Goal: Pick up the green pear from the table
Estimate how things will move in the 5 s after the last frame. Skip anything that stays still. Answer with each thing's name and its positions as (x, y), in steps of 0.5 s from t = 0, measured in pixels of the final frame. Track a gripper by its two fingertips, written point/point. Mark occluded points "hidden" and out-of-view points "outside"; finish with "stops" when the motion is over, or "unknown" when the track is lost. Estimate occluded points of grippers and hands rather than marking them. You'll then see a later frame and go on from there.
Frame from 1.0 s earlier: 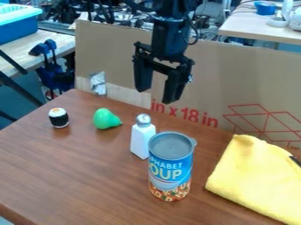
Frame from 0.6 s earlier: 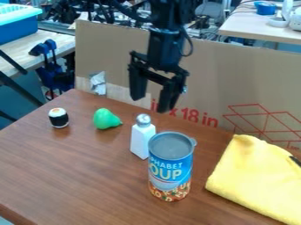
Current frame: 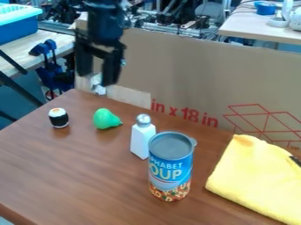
green pear: (106, 119) (106, 119) (106, 119) (106, 119) (106, 119) (106, 119) (107, 117) (109, 113) (111, 108) (109, 131) (107, 155)
black robot gripper: (84, 75)/(108, 85) (57, 86)/(73, 94) (63, 111)/(76, 119) (79, 104)/(89, 114) (90, 102)/(99, 113) (93, 109)/(103, 119) (94, 113)/(104, 123) (94, 112)/(105, 122) (94, 111)/(106, 121) (90, 132)/(103, 145) (87, 153)/(99, 168)

